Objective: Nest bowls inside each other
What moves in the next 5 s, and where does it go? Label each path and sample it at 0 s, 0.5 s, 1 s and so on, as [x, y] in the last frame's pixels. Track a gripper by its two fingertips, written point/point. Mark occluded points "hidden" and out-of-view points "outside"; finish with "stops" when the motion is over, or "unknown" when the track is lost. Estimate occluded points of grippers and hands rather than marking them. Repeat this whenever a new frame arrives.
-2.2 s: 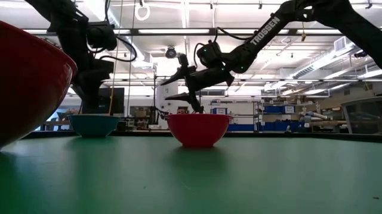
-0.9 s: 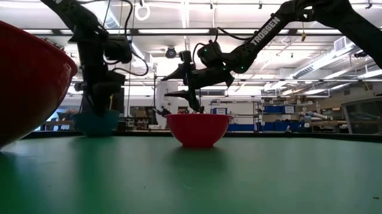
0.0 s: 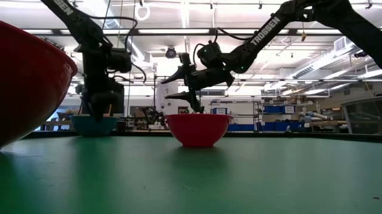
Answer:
teal bowl: [94, 125] [101, 120] [119, 106] [121, 97] [127, 90] [131, 80] [135, 70] [140, 58] [147, 41] [153, 23] [154, 9]
robot's left gripper: [94, 118]/[99, 121] [97, 122]/[98, 123] [117, 101]/[117, 101] [107, 96]/[107, 97] [110, 91]/[109, 91] [117, 77]/[116, 78] [127, 54]/[122, 55] [115, 37]/[111, 35] [106, 28]/[105, 24] [83, 27]/[81, 18] [92, 22]/[91, 13]
robot's right gripper: [160, 82]/[164, 97] [158, 83]/[162, 97] [152, 83]/[156, 97] [152, 69]/[157, 82] [148, 69]/[156, 80] [151, 75]/[157, 83] [149, 77]/[150, 78] [159, 71]/[159, 71] [179, 54]/[179, 55] [174, 38]/[175, 39] [169, 29]/[169, 31]

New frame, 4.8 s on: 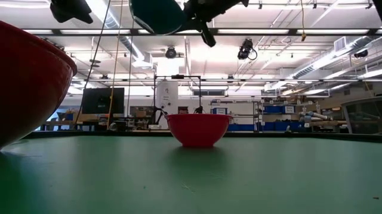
teal bowl: [158, 13] [149, 4] [130, 5] [97, 18] [78, 26] [22, 31] [3, 39] hidden hidden hidden hidden
robot's left gripper: [92, 23]/[91, 14] [93, 23]/[93, 14] [98, 24]/[97, 18] [89, 19]/[91, 10] [87, 16]/[90, 6] [85, 24]/[88, 15] [82, 28]/[85, 19] [81, 29]/[84, 21] [80, 30]/[83, 21] [78, 31]/[81, 23] [77, 31]/[80, 22]
robot's right gripper: [169, 28]/[169, 29] [164, 19]/[165, 21] [159, 19]/[160, 20] [124, 41]/[125, 42] [108, 35]/[109, 36] [49, 38]/[50, 40] [34, 46]/[36, 48] [33, 45]/[43, 58] [55, 43]/[67, 60] [55, 49]/[67, 65] [24, 55]/[36, 70]

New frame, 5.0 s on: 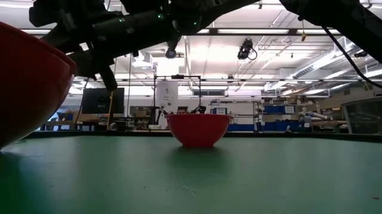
small red bowl: [198, 130] [198, 130] [198, 130] [198, 130] [198, 130] [196, 130] [178, 106] [162, 74] [155, 73] [142, 75] [74, 54]
robot's left gripper: [77, 31]/[80, 22] [77, 31]/[79, 22] [78, 31]/[80, 23] [86, 35]/[88, 28] [96, 53]/[98, 47] [98, 54]/[101, 48] [113, 56]/[116, 49] [137, 55]/[143, 41] [142, 69]/[147, 63] [142, 70]/[142, 70] [95, 51]/[94, 50]
robot's right gripper: [24, 55]/[36, 70] [46, 41]/[56, 56] [136, 59]/[144, 66] [216, 96]/[226, 101] [221, 120]/[232, 123] [217, 130]/[220, 131] [200, 106]/[201, 107] [183, 78]/[185, 79] [177, 73]/[179, 74] [169, 62]/[180, 69] [190, 37]/[205, 48]

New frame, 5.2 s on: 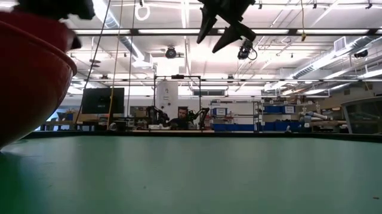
robot's left gripper: [51, 53]/[51, 52] [1, 72]/outside [52, 37]/[33, 15] outside outside [85, 2]/[85, 2] [79, 22]/[79, 22] [86, 35]/[86, 35] [89, 46]/[89, 46] [92, 49]/[92, 49] [93, 49]/[92, 48]
robot's right gripper: [198, 44]/[213, 53] [197, 43]/[212, 53] [205, 24]/[219, 36] outside outside outside outside [311, 14]/[311, 14] [313, 25]/[313, 25] [311, 26]/[310, 26] [312, 25]/[310, 27]

